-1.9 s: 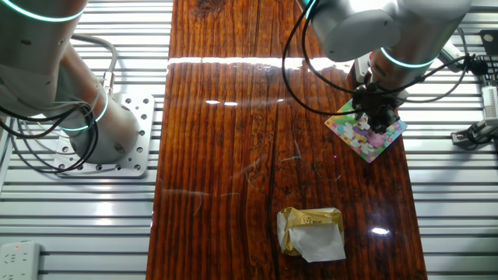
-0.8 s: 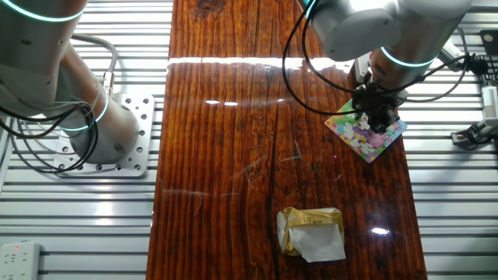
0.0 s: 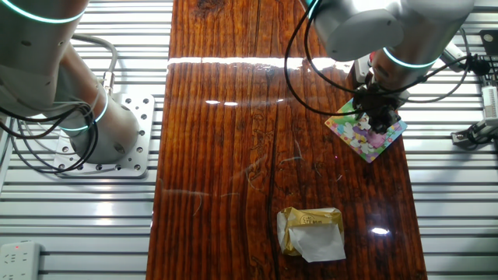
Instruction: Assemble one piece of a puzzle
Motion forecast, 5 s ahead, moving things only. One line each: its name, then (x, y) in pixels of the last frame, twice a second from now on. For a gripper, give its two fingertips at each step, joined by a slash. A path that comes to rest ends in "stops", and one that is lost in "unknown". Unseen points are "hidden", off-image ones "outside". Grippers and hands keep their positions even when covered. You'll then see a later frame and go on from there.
gripper: (360, 120)/(370, 131) (361, 121)/(369, 130) (361, 122)/(368, 129) (362, 122)/(368, 129) (363, 122)/(369, 129) (363, 121)/(369, 128) (364, 120)/(370, 128) (365, 122)/(370, 130) (369, 129)/(375, 137) (376, 129)/(380, 137) (377, 129)/(381, 137)

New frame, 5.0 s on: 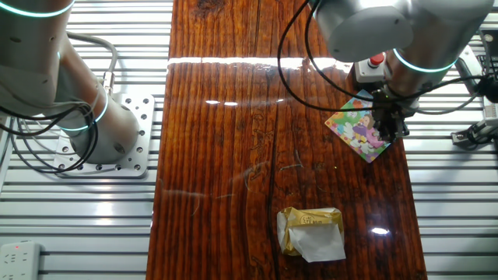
gripper: (377, 129)/(381, 137) (377, 129)/(380, 138) (377, 131)/(380, 140) (377, 133)/(379, 142) (377, 133)/(378, 143) (374, 138)/(375, 147) (374, 139)/(374, 148) stops

